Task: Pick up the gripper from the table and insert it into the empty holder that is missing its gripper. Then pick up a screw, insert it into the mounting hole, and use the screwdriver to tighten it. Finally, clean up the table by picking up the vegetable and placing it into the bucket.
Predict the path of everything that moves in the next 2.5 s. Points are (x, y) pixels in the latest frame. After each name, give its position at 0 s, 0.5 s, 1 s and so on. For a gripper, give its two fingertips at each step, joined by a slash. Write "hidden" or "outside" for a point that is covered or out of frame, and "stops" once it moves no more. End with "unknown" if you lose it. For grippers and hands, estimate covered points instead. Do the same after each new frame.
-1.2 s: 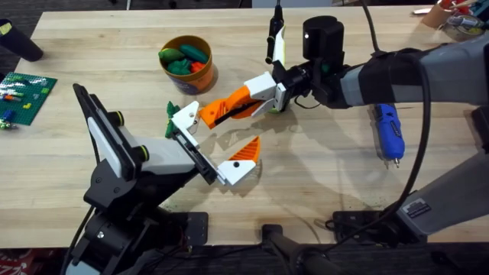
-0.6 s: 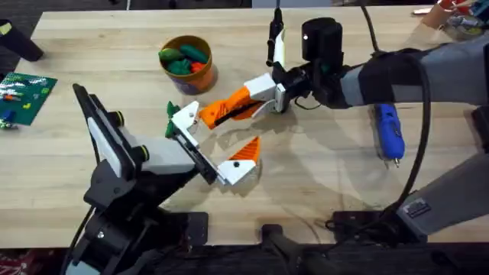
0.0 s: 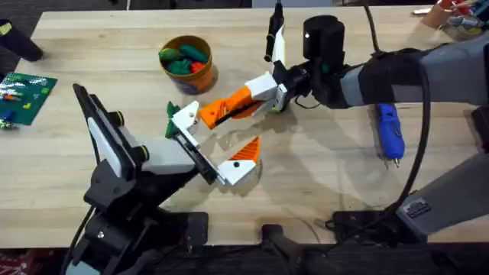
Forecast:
orange gripper finger piece: (214, 112) (208, 117) (204, 116) stops
left gripper: (259, 136)/(197, 102) (258, 135)/(196, 102) (257, 134)/(196, 102) (260, 138)/(200, 103) (258, 137)/(199, 103) (264, 145)/(205, 108)
right gripper: (214, 121)/(218, 124) (206, 127)/(210, 129) (199, 127)/(202, 129) (195, 126)/(199, 129) (192, 125)/(196, 128) (191, 128)/(196, 132)

